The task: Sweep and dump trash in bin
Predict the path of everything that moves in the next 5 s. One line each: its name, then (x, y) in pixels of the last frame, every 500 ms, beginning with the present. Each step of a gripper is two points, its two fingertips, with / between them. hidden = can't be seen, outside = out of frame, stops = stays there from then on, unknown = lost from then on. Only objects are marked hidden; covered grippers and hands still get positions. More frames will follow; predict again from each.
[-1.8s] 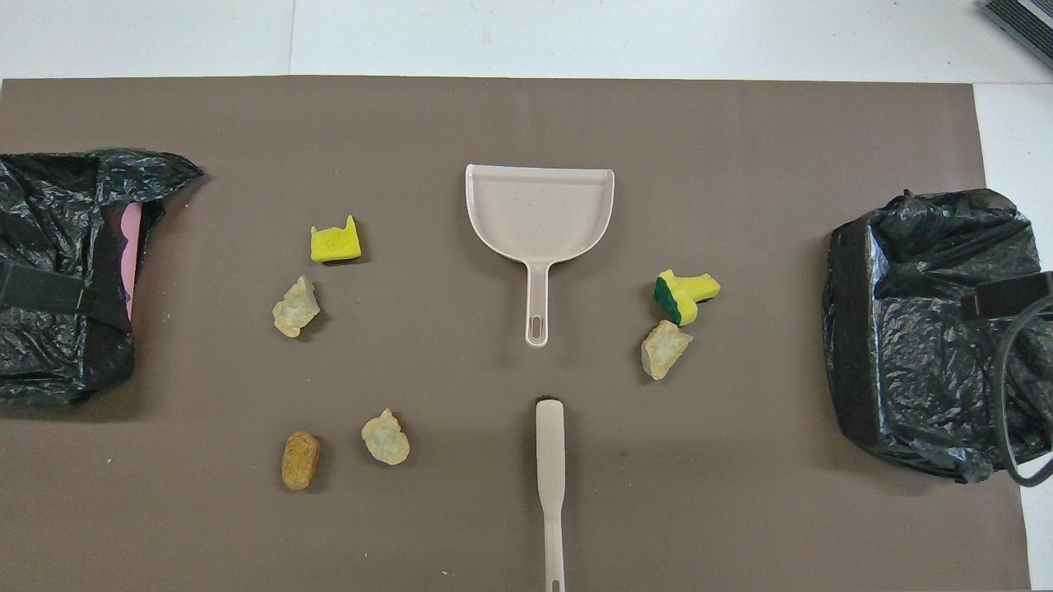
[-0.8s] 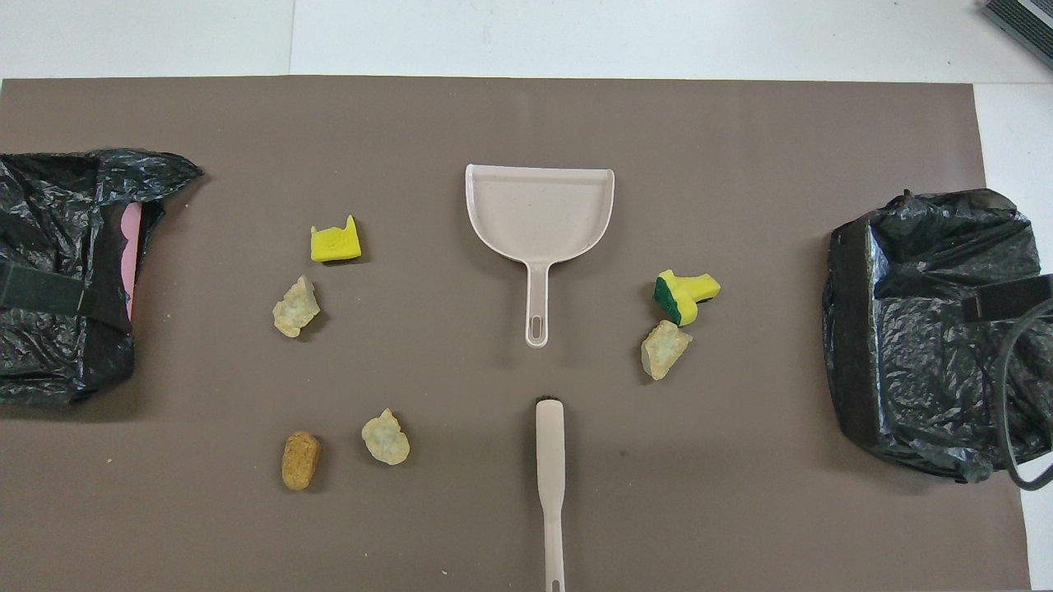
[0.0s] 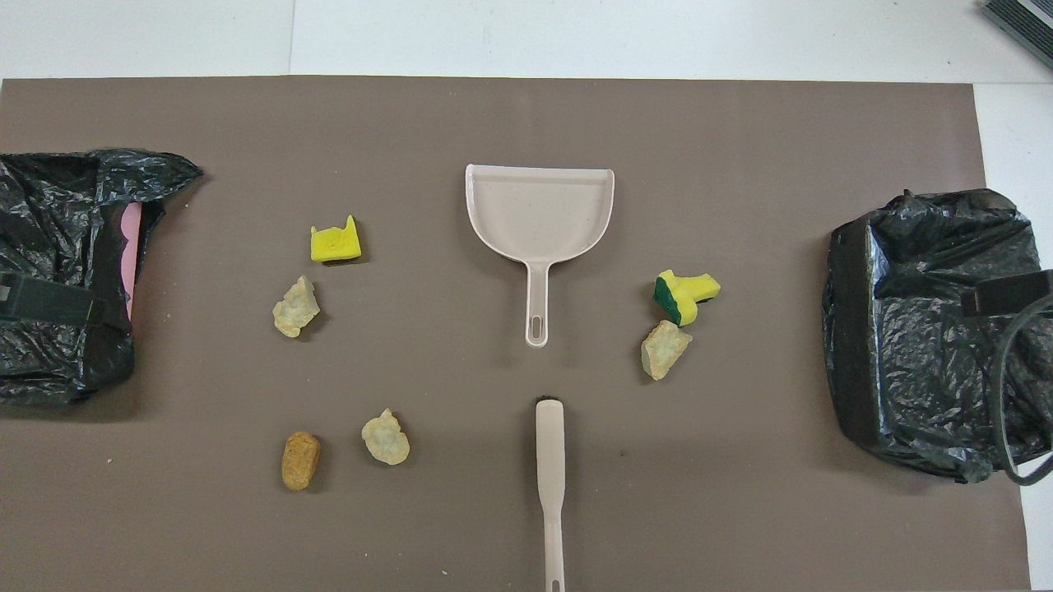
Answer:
beige hand brush: (551, 495) (551, 495) (551, 495) (551, 495) (551, 495) (551, 495) (551, 495) (551, 496) (534, 499) (490, 509) (427, 528)
robot's left gripper: (91, 311)/outside (145, 340)/(45, 318) (316, 433)/(221, 410) (484, 501)/(402, 488) (572, 521)/(503, 513) (587, 550)/(523, 541) (583, 553)/(527, 547) (556, 554)/(534, 552) (533, 560)/(515, 559) (464, 586)/(444, 588) outside
robot's right gripper: outside/(972, 302) outside/(971, 303) outside/(969, 304) outside/(969, 305) outside/(968, 305) outside/(967, 306) outside/(966, 306) outside/(966, 308) outside/(964, 309) (983, 297)/(888, 301) (755, 269)/(679, 270)

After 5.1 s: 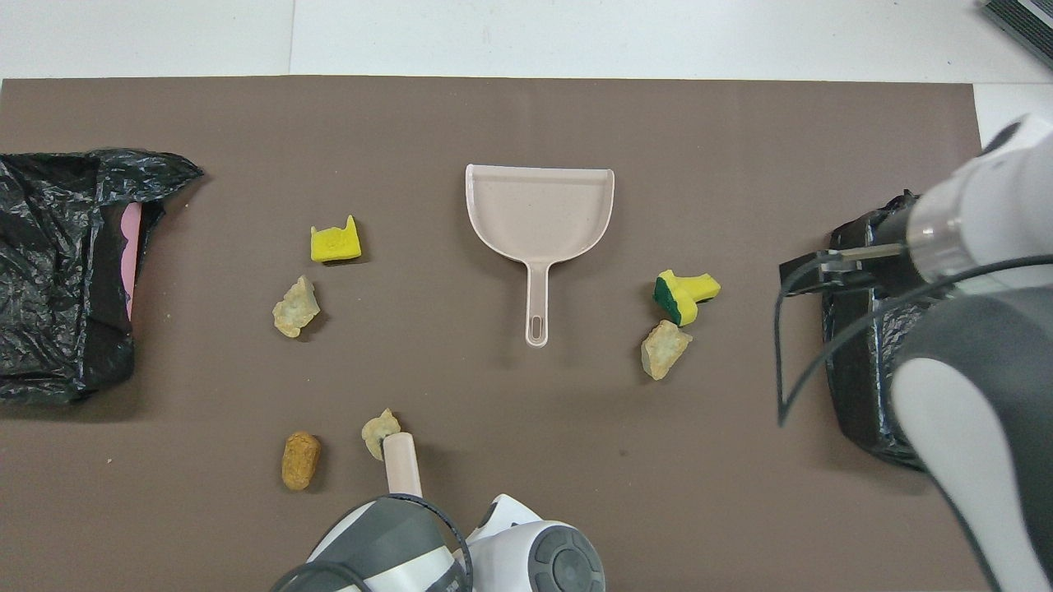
beige dustpan: (540, 240) (540, 240) (540, 240) (540, 240) (542, 238) (552, 253) (557, 297) (557, 346) (555, 372) (554, 367) (546, 363)
beige hand brush: (413, 533) (350, 546) (329, 526) (324, 498) (322, 421) (322, 379) (347, 418) (385, 478) (417, 506) (401, 450) (372, 387)
brown nugget: (299, 460) (299, 460) (299, 459) hidden hidden hidden hidden hidden (344, 347) (344, 347) hidden
robot's left gripper: outside outside (351, 589)/outside (368, 521)/(355, 536) (367, 434)/(356, 450) (374, 367)/(365, 383) (416, 436)/(404, 452) (433, 483)/(424, 501) (471, 518)/(464, 537) (453, 449)/(448, 467) (432, 386)/(425, 403)
robot's right gripper: (721, 268)/(649, 267) (636, 292)/(569, 287) (576, 314)/(515, 312) (570, 315)/(521, 313) (557, 315)/(536, 314) (620, 311)/(601, 322) (651, 325)/(644, 346) (660, 334)/(659, 356) (650, 348)/(652, 370) (651, 352)/(652, 374) (634, 364)/(632, 386)

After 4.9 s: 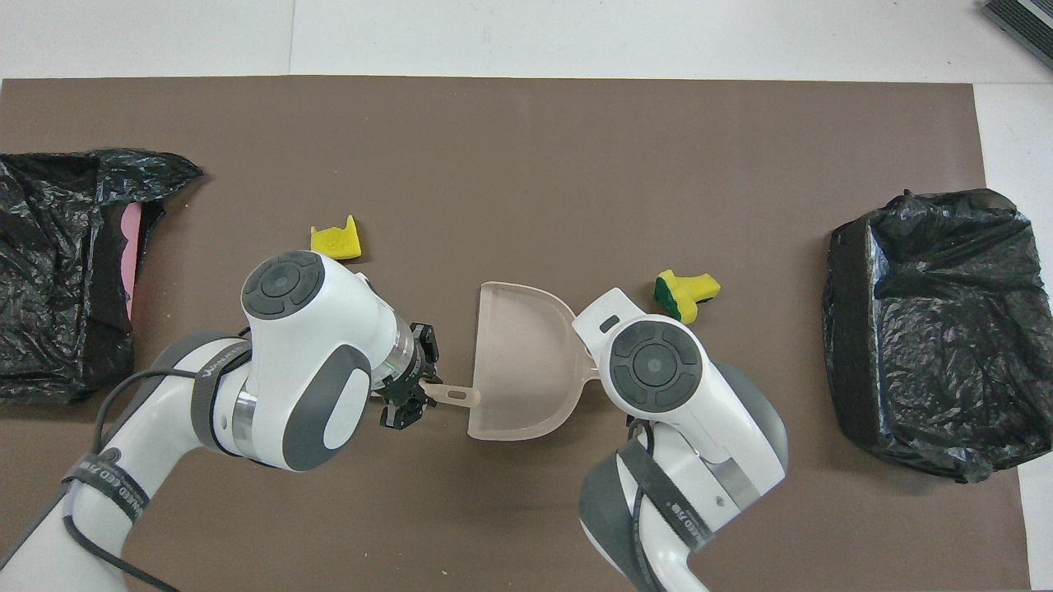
beige dustpan: (548, 362) (540, 368) (537, 370) (532, 369) stops
beige hand brush: (377, 383) (354, 399) (313, 399) (276, 369) (304, 375) (365, 399) (438, 423) (376, 349) (273, 267) (236, 230) (247, 244)
angular pale food scrap: (301, 298) (301, 298) (301, 298) (302, 298) (346, 309) (411, 327) (487, 352) (503, 354) stops
rounded pale food scrap: hidden (380, 349) (380, 349) (380, 349) (400, 354) (437, 382) (485, 399) (495, 404) stops
brown nugget: hidden hidden (342, 329) (342, 329) (374, 330) (436, 347) (517, 383) (540, 393) stops
robot's left gripper: (434, 384)/(430, 401) (406, 425)/(392, 440) (305, 429)/(285, 437) (265, 397)/(245, 400) (302, 418)/(283, 417) (414, 466)/(396, 463) (461, 469)/(443, 467) (370, 387)/(350, 385) (252, 315)/(233, 311) (218, 280)/(200, 272) (244, 322)/(229, 312)
robot's right gripper: (642, 358)/(640, 380) (632, 368)/(630, 389) (631, 371)/(628, 392) (624, 375)/(620, 396) stops

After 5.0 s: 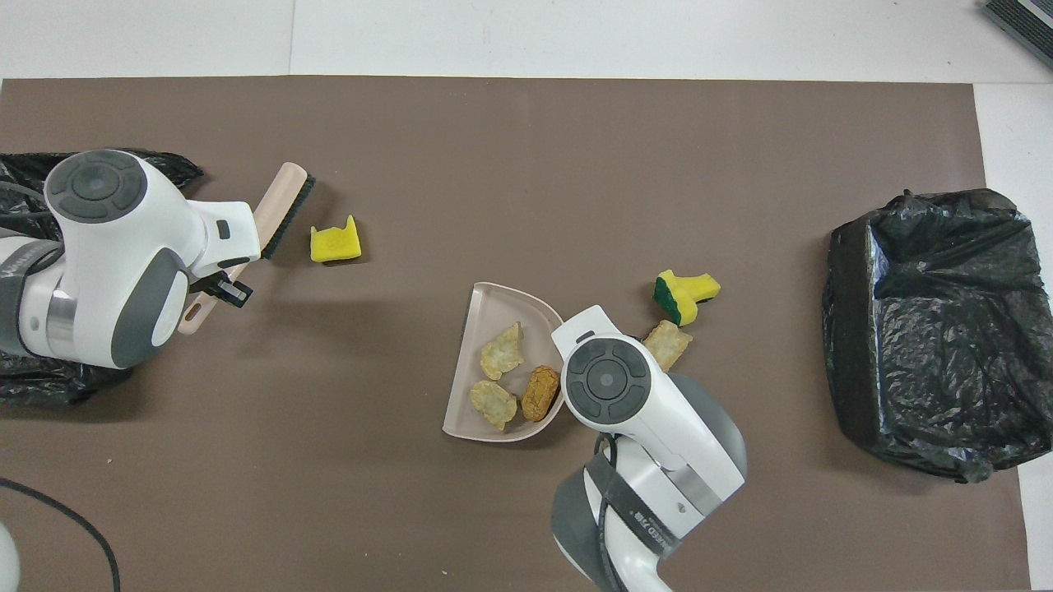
beige dustpan: (526, 367) (526, 367) (526, 367) (529, 365) (552, 355) (641, 318) (760, 293) (986, 307) (1010, 309) (1051, 331) (1038, 349)
beige hand brush: (248, 245) (302, 312) (366, 377) (403, 428) (392, 453) (421, 484) (469, 532) (497, 566) (497, 566) (503, 556) (503, 556)
yellow sponge piece: (336, 242) (378, 266) (439, 306) (477, 331) (494, 323) (577, 284) (690, 258) (918, 273) (937, 275) (979, 312) (938, 359)
angular pale food scrap: (500, 352) (503, 353) (510, 355) (516, 356) (536, 345) (623, 308) (742, 286) (974, 302) (996, 304) (1038, 323) (1003, 355)
rounded pale food scrap: (494, 405) (494, 405) (494, 406) (495, 405) (515, 394) (600, 361) (716, 342) (946, 362) (968, 363) (1021, 384) (1025, 406)
brown nugget: (540, 393) (540, 393) (540, 393) (541, 392) (563, 381) (653, 348) (775, 331) (1012, 350) (1033, 350) hidden (1051, 363)
robot's left gripper: (248, 324)/(233, 314) (327, 372)/(313, 360) (395, 440)/(380, 429) (381, 485)/(365, 474) (370, 525)/(349, 517) (427, 556)/(406, 555) outside outside outside outside (537, 493)/(466, 496)
robot's right gripper: (625, 378)/(621, 399) (625, 378)/(621, 399) (625, 378)/(621, 399) (625, 378)/(621, 399) (647, 368)/(642, 389) (758, 332)/(752, 356) (979, 320)/(972, 347) outside outside outside outside

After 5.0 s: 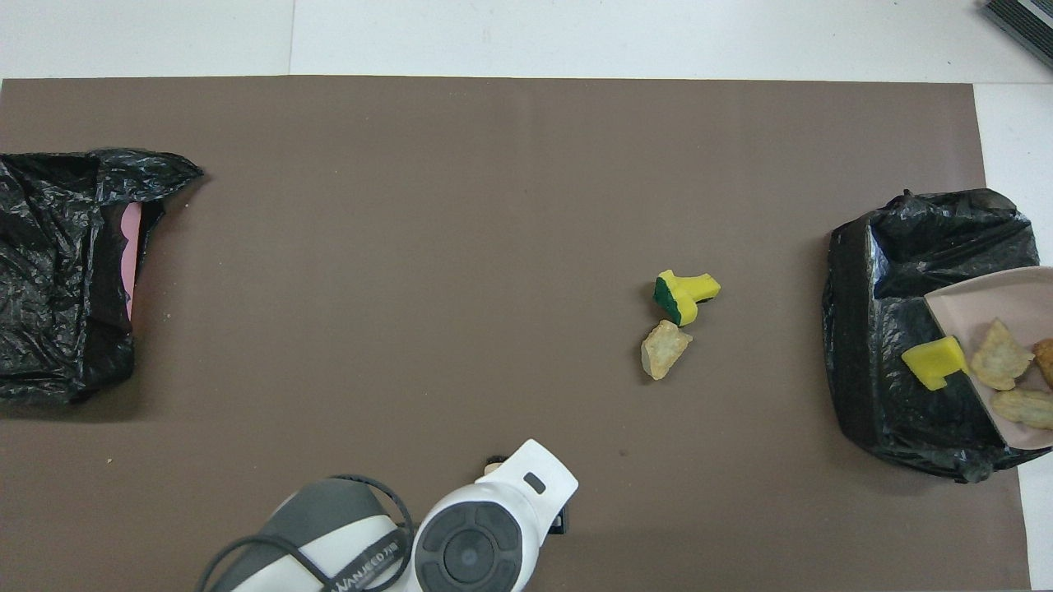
beige dustpan: (1037, 350) (1037, 350) (1051, 346) (1051, 353) (1051, 352) (1051, 333) (1019, 305) (896, 265) (751, 229) (630, 213) (508, 237)
yellow sponge piece: (935, 362) (938, 365) (947, 360) (955, 356) (961, 351) stops
angular pale food scrap: (1000, 357) (1007, 358) (1029, 354) (972, 362) (935, 369) (929, 379) (910, 395) stops
rounded pale food scrap: (1025, 408) (1036, 406) (1051, 405) (1018, 423) (993, 435) (984, 431) (963, 420) (956, 411) stops
brown nugget: (1051, 363) (1051, 355) hidden hidden (983, 389) (990, 386) (1002, 388) stops
robot's left gripper: (534, 483)/(463, 485) (448, 372)/(368, 373) (325, 313)/(234, 312) (190, 300)/(90, 296) (142, 306)/(43, 297) (132, 309)/(29, 297) (131, 312)/(27, 300) (121, 319)/(14, 307) (120, 321)/(13, 309) stops
robot's right gripper: outside outside outside outside outside outside outside (949, 268)/(934, 296) (740, 294)/(717, 309) (609, 305)/(584, 307) (512, 314)/(489, 314)

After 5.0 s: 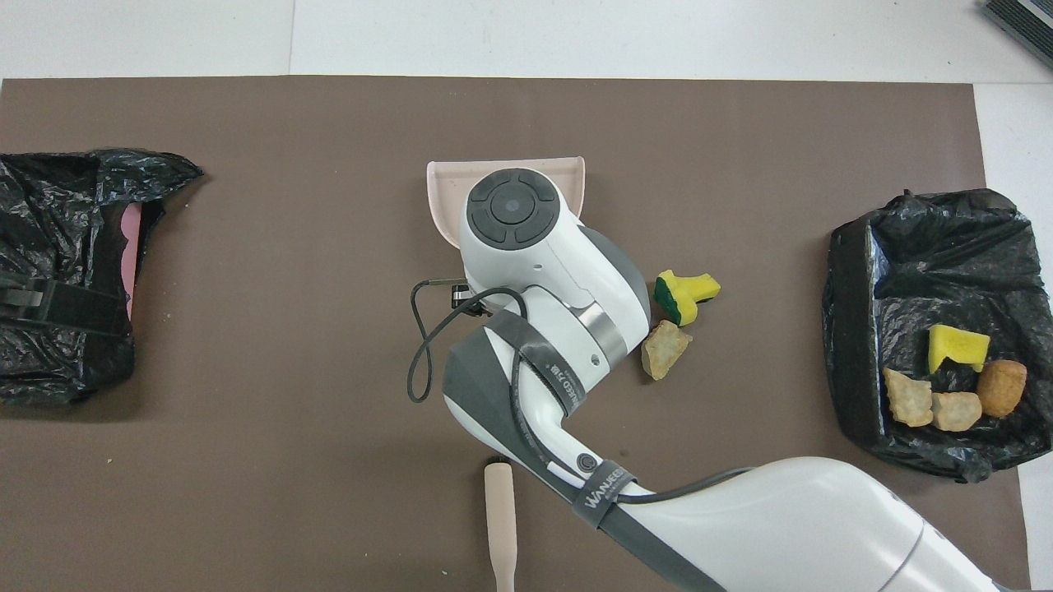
robot's left gripper: (112, 321)/(5, 309) (111, 321)/(3, 309) (112, 321)/(4, 309) (114, 324)/(6, 311) (122, 320)/(14, 306) (255, 309)/(160, 288) (412, 308)/(338, 289) (499, 317)/(435, 306) (520, 312)/(459, 308) (525, 305)/(467, 303) (515, 292)/(482, 290)
robot's right gripper: (515, 314)/(493, 314) (512, 312)/(490, 312) (511, 318)/(489, 318) (525, 319)/(480, 319) (546, 352)/(476, 355) (557, 473)/(485, 481) (555, 571)/(486, 585) outside outside outside outside

